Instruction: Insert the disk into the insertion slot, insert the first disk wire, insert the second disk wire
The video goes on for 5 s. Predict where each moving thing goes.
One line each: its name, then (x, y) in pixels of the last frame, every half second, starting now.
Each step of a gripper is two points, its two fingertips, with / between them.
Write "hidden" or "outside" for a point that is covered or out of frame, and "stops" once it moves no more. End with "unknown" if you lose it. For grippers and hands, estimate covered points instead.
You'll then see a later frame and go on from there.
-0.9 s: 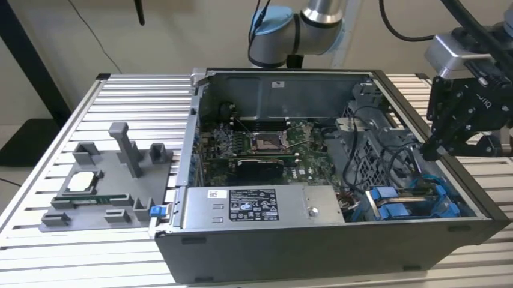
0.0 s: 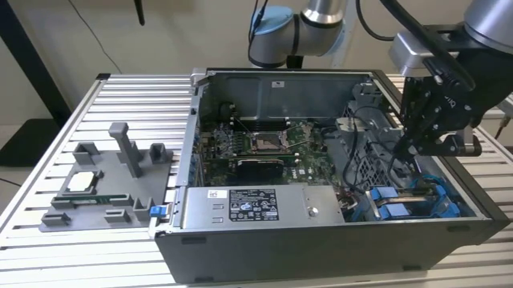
gripper: (403, 154)/(403, 154) (395, 158)/(395, 158) (395, 162)/(395, 162) (396, 168)/(396, 168) (397, 176)/(397, 176) (398, 176)/(398, 176) (398, 176)/(398, 176) (399, 178)/(399, 178) (402, 181)/(402, 181) (405, 182)/(405, 182) (406, 184)/(406, 184)

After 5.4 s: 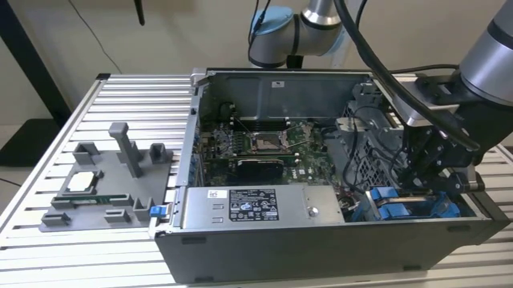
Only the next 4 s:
gripper: (407, 184)/(407, 184) (407, 185)/(407, 185) (407, 185)/(407, 185) (407, 186)/(407, 186) (397, 160)/(426, 210) (399, 155)/(429, 206) (403, 150)/(434, 201) (406, 145)/(438, 196) (407, 143)/(440, 194)

